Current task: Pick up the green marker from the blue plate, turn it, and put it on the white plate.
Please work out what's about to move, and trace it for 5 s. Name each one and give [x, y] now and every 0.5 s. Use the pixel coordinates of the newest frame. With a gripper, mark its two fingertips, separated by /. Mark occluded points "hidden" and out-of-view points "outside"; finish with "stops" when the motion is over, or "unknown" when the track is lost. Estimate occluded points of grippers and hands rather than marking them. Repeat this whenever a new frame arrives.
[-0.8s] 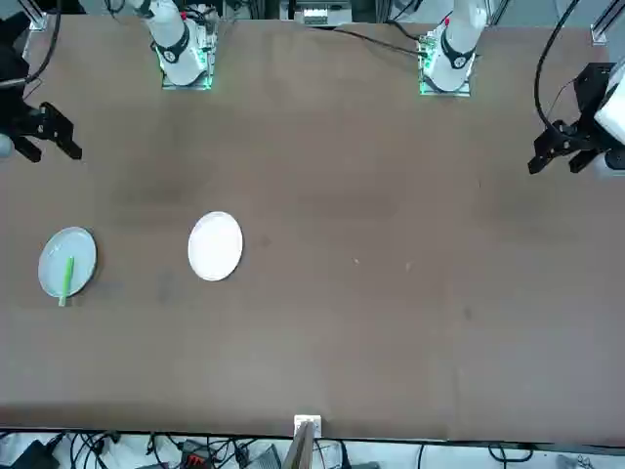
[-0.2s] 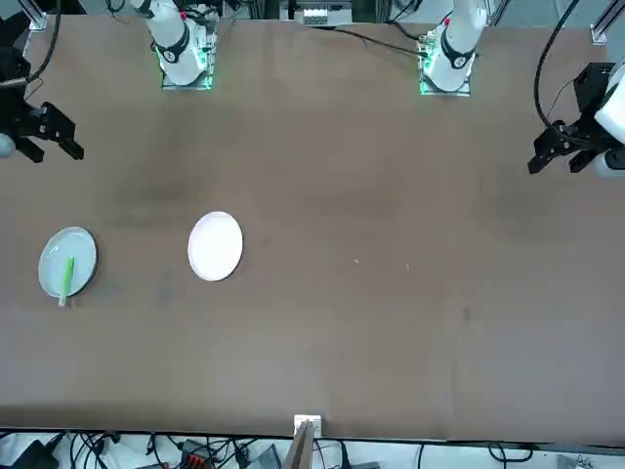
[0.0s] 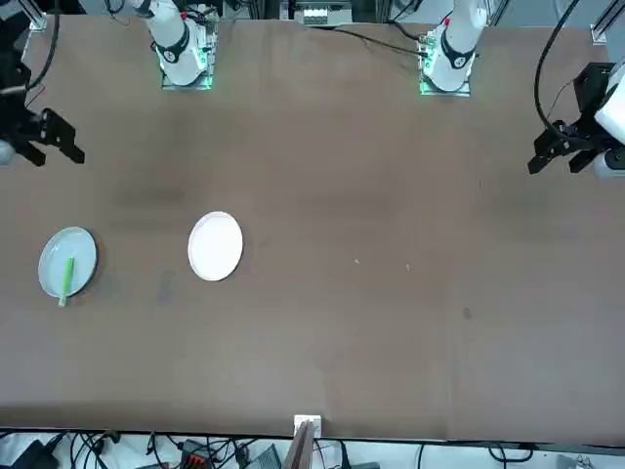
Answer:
green marker: [66, 281] [66, 281] [66, 281] [66, 281] [66, 281] [66, 281] [65, 282] [62, 282] [66, 280] [117, 272] [168, 263]
left gripper: [82, 161]/[43, 164] [68, 205]/[30, 206] [60, 247]/[25, 248] [62, 267]/[30, 267] [69, 272]/[40, 273] [75, 276]/[50, 277] [76, 279]/[56, 279] [73, 281]/[57, 281] [78, 279]/[62, 280] [127, 273]/[114, 278] [176, 268]/[166, 277]

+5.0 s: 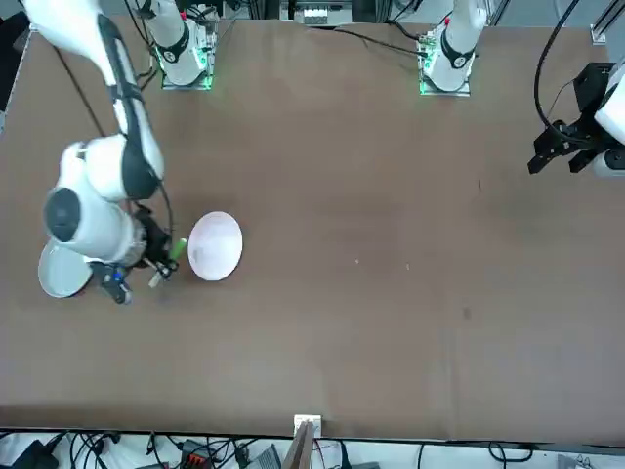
green marker: [168, 263] [192, 266] [210, 266] [211, 260] [213, 255] stops
left gripper: [176, 268]/[166, 277] [196, 277]/[186, 284] [211, 284]/[202, 290] [211, 281]/[204, 287] [212, 278]/[206, 285] [205, 278]/[197, 285] [186, 276]/[175, 284] [141, 260]/[129, 267] [97, 223]/[67, 219] [79, 185]/[41, 178] [73, 153]/[32, 148]

